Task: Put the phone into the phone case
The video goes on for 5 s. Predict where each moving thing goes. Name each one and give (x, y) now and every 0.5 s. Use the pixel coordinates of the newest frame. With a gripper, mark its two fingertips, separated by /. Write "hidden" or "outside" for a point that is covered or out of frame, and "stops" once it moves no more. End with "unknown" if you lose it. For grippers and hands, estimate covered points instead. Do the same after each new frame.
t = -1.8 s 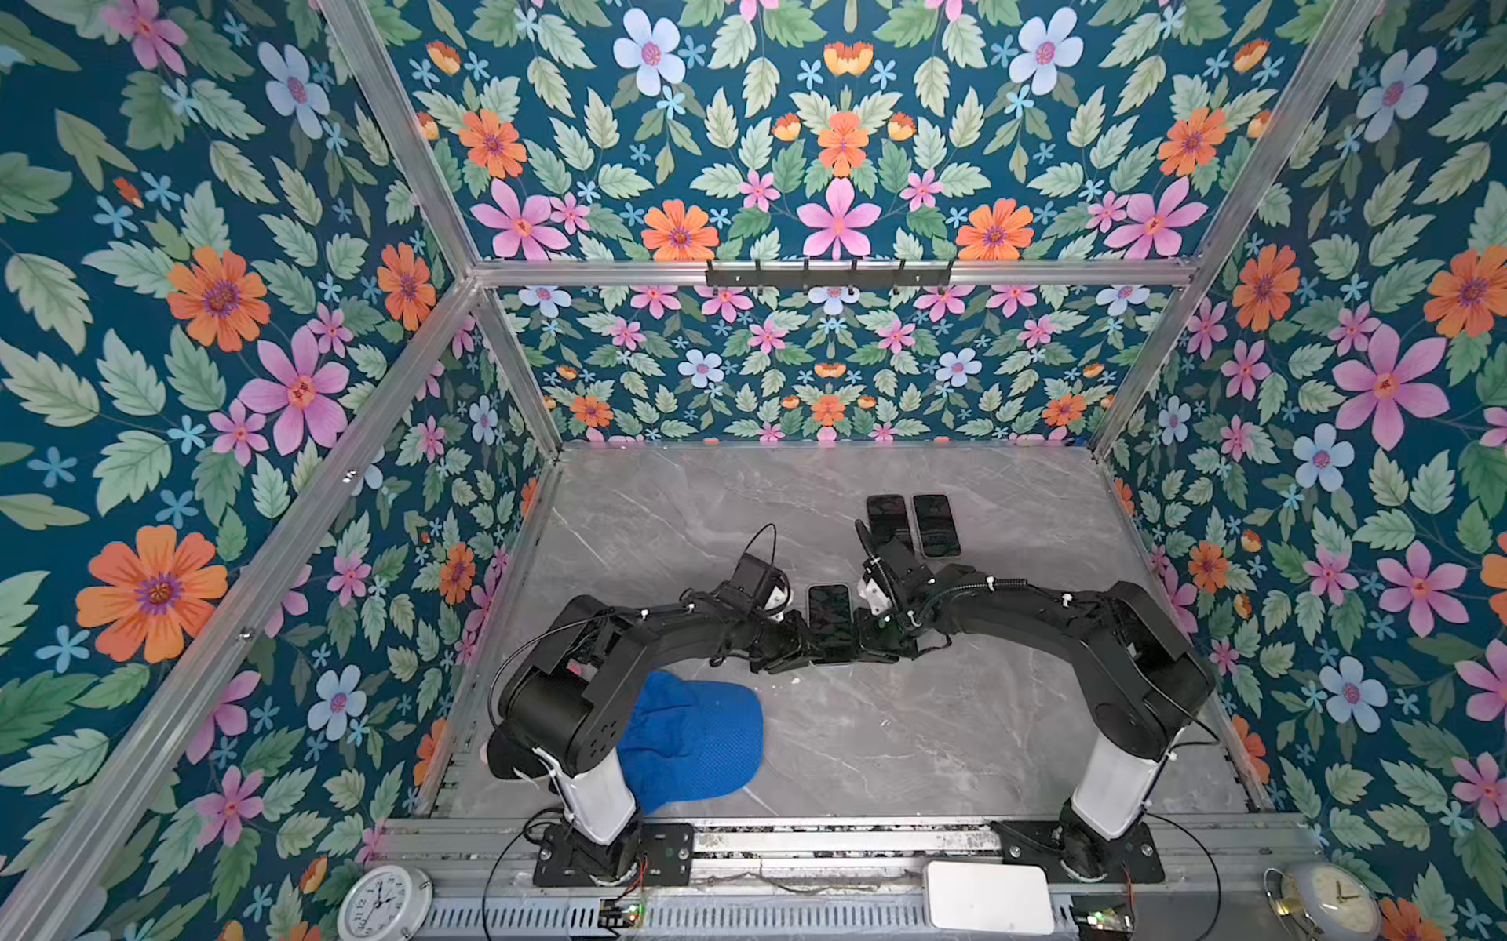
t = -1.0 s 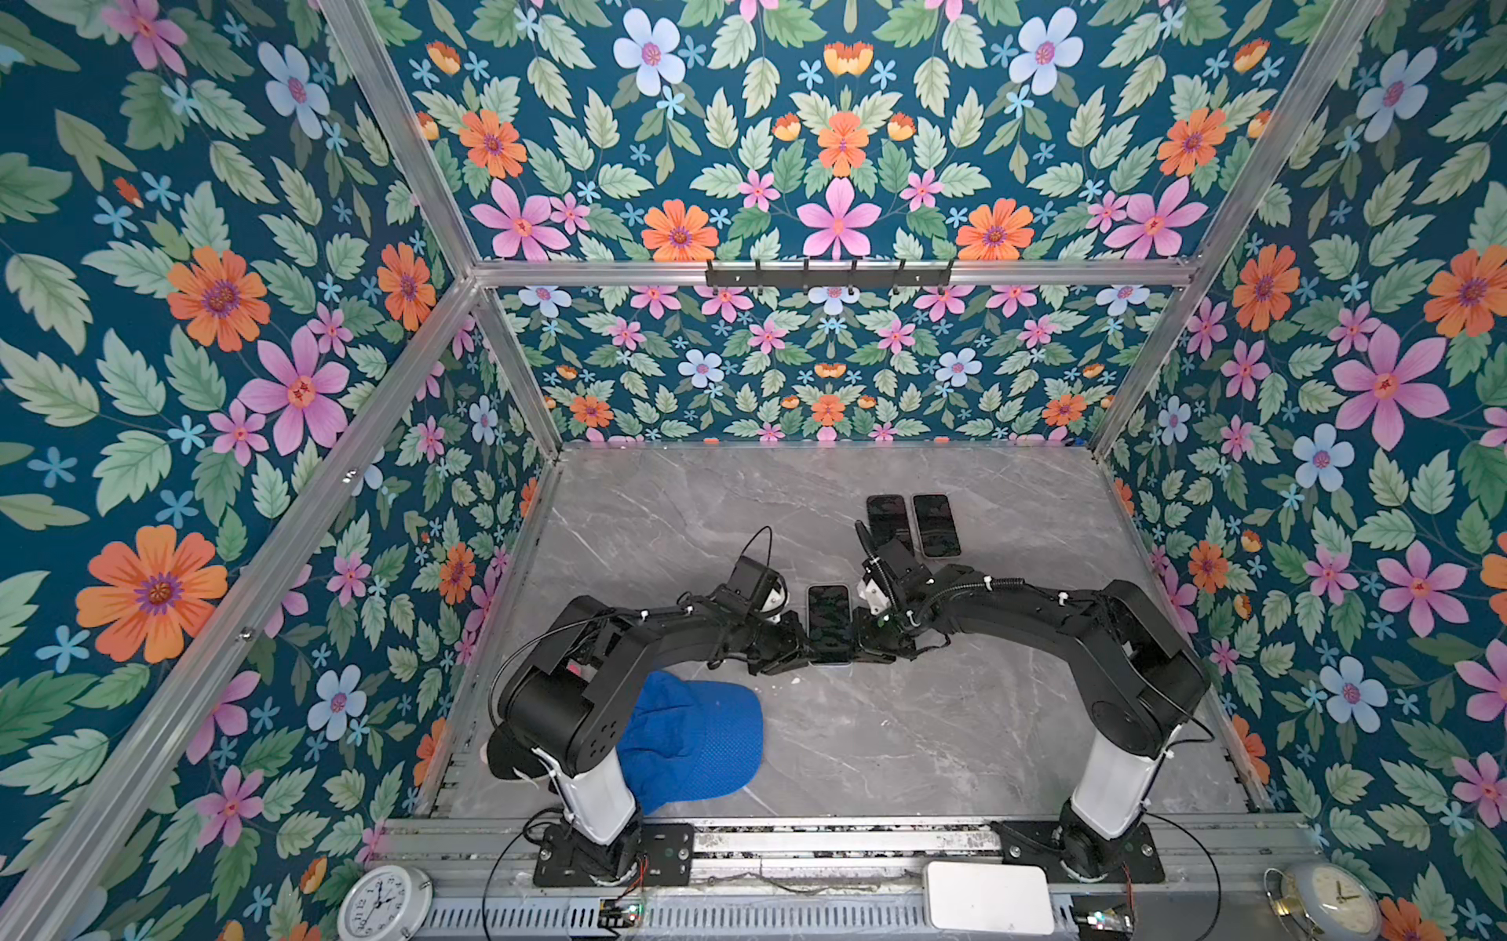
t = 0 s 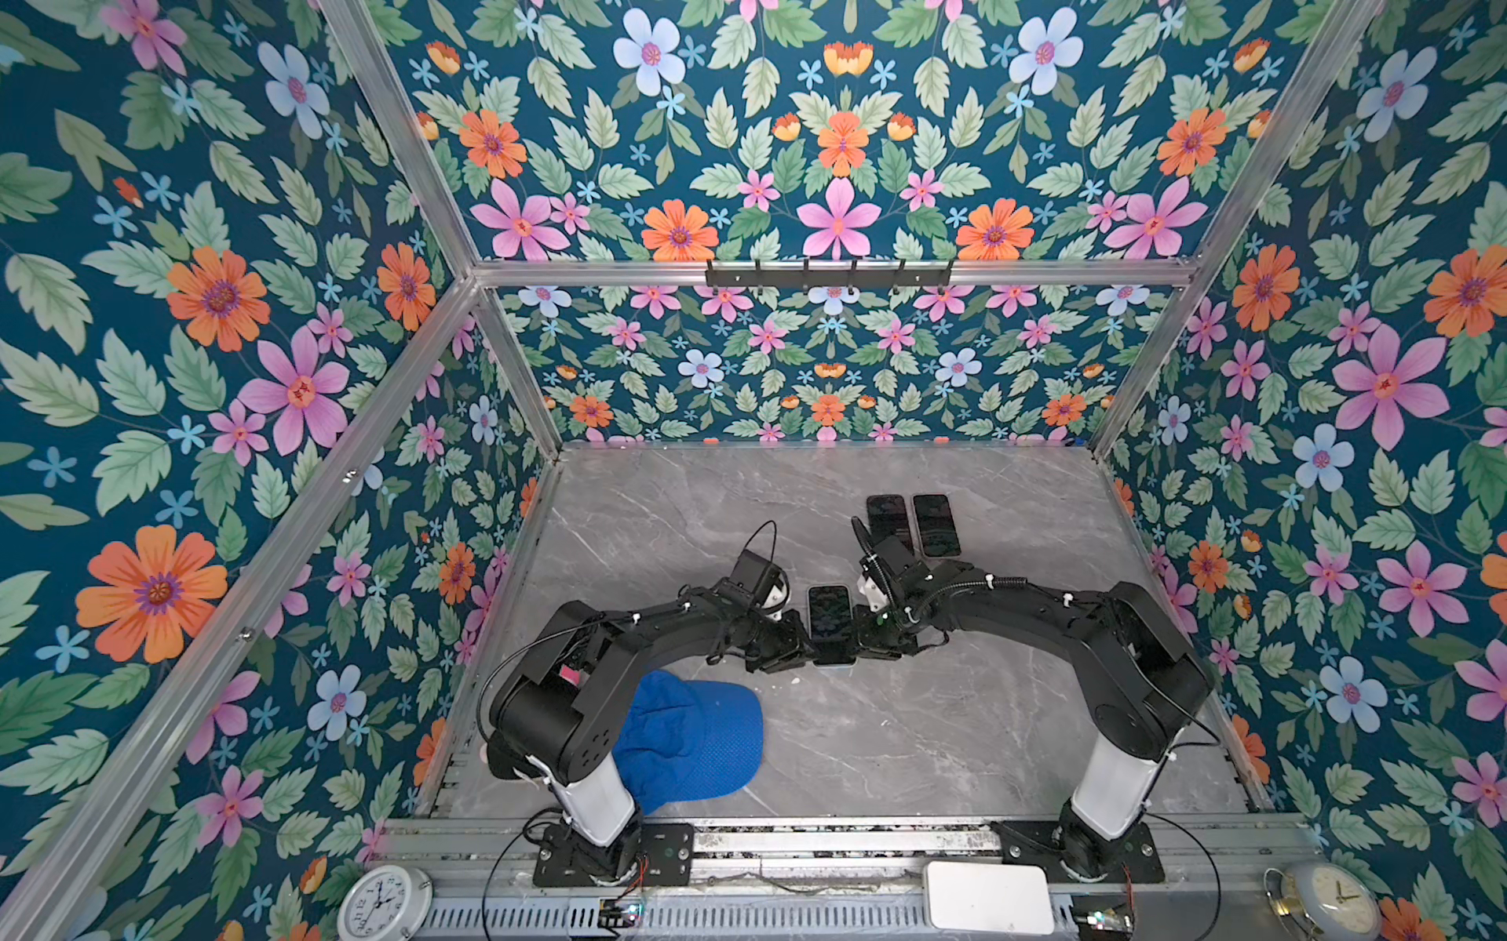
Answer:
robot's left gripper: (805, 662)/(819, 656) (808, 669)/(822, 663) (813, 668)/(820, 665) (813, 668)/(817, 666) (804, 653)/(821, 647) (799, 610)/(821, 605) (812, 601)/(828, 598) (818, 603)/(824, 603) (814, 608)/(822, 607) (798, 618)/(829, 615) (813, 627)/(856, 627)
robot's right gripper: (848, 652)/(859, 654) (846, 657)/(857, 659) (845, 658)/(854, 659) (847, 658)/(852, 659) (847, 646)/(860, 648) (850, 610)/(864, 613) (843, 601)/(856, 604) (849, 603)/(855, 605) (850, 603)/(856, 604) (865, 614)/(885, 618) (893, 638)/(923, 642)

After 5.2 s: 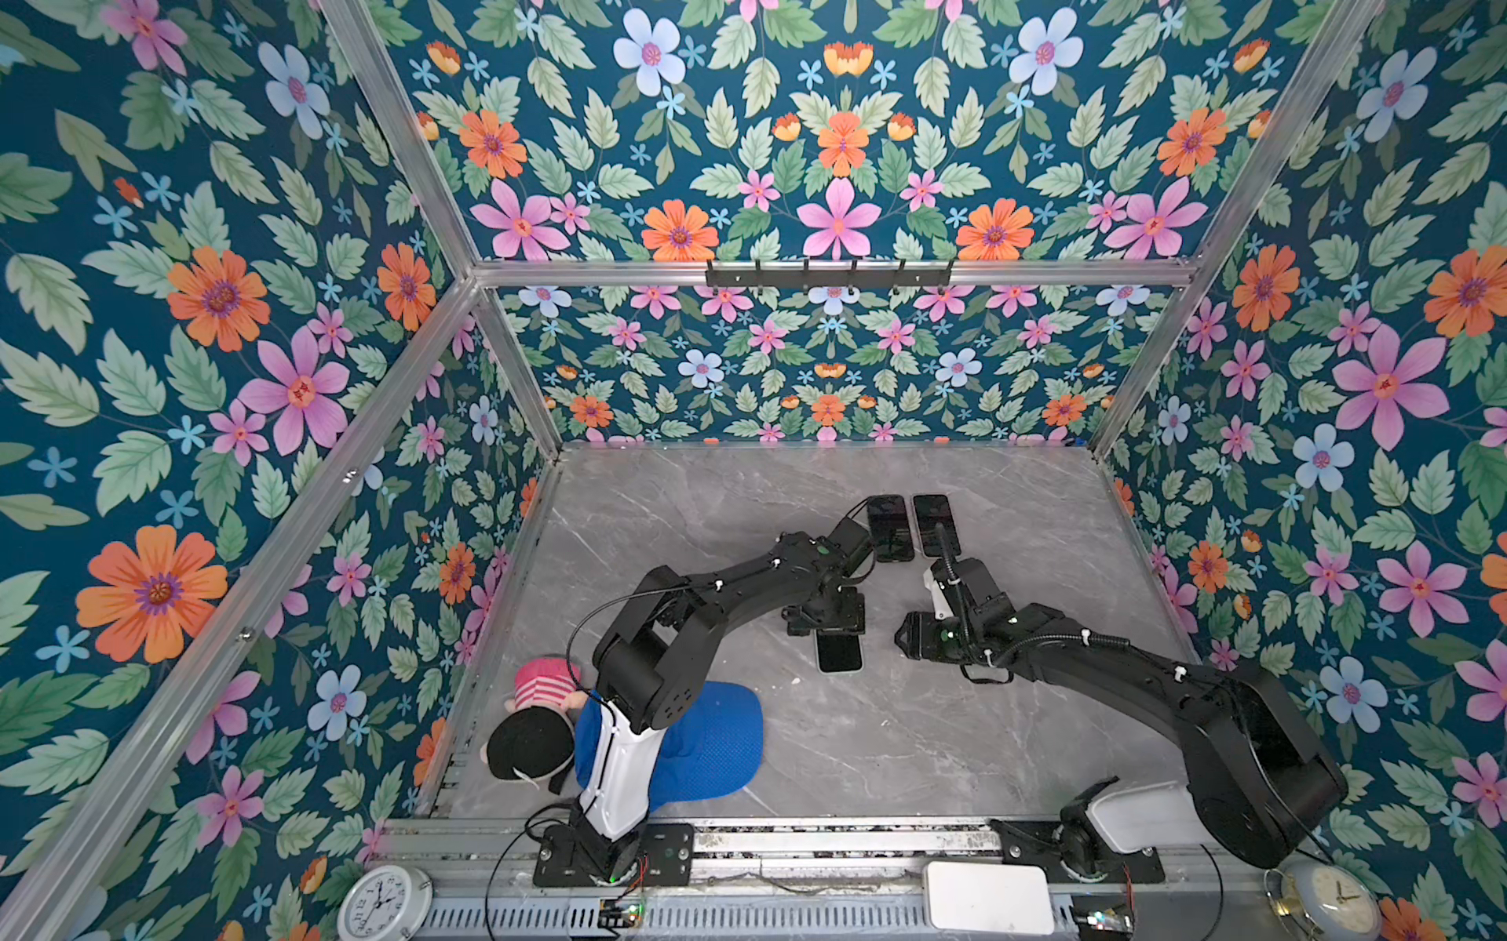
black phone in case: (838, 630) (838, 630) (838, 630) (838, 630) (838, 630) (837, 621) (834, 590) (829, 536) (834, 529) stops
robot's left gripper: (812, 631)/(854, 631) (817, 632)/(861, 629) (818, 633)/(862, 631) (817, 633)/(861, 629) (815, 638)/(860, 633) (817, 637)/(857, 632) (815, 588)/(854, 586) (812, 534)/(849, 531) (819, 530)/(854, 525) stops
robot's right gripper: (896, 640)/(926, 644) (890, 627)/(930, 629) (895, 630)/(937, 631) (893, 631)/(936, 633) (891, 633)/(933, 634) (891, 629)/(933, 630) (911, 621)/(955, 622) stops

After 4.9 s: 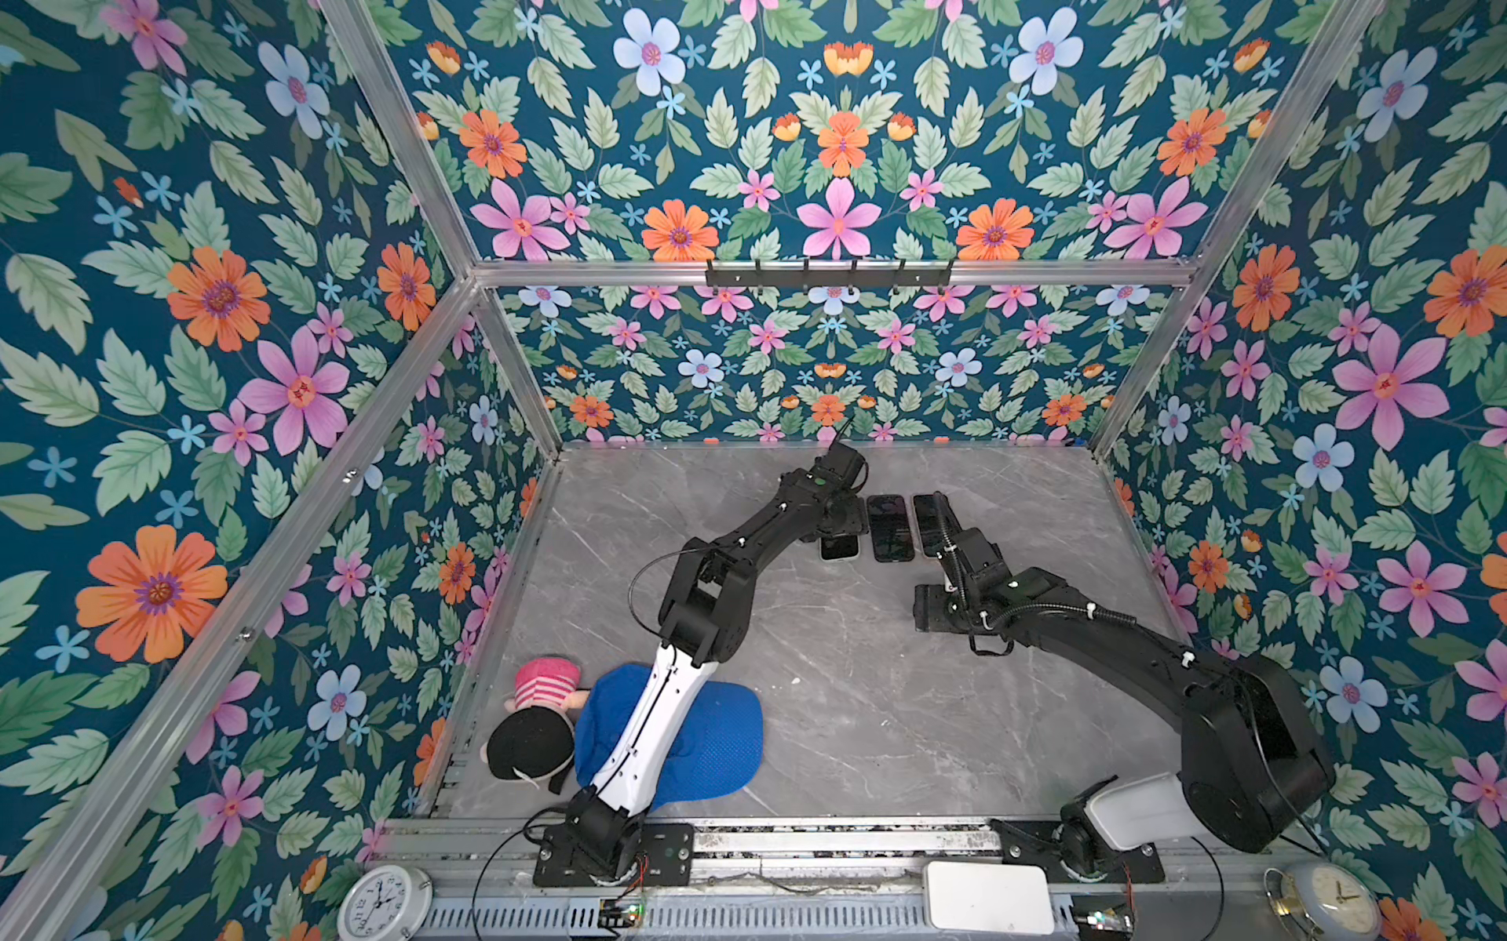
robot's left gripper: (823, 532)/(858, 526) (824, 530)/(862, 523) (825, 534)/(863, 527) (827, 539)/(864, 530) (817, 552)/(855, 543) (801, 557)/(839, 551) (776, 556)/(816, 554) (747, 572)/(789, 569) (721, 559)/(766, 555) (658, 562)/(697, 560) (603, 575)/(639, 571)
robot's right gripper: (916, 612)/(960, 614) (915, 614)/(959, 616) (914, 614)/(958, 616) (914, 614)/(958, 616) (921, 611)/(965, 614) (961, 598)/(1008, 600) (986, 604)/(1037, 601) (987, 586)/(1046, 583) (1005, 574)/(1061, 580) stops

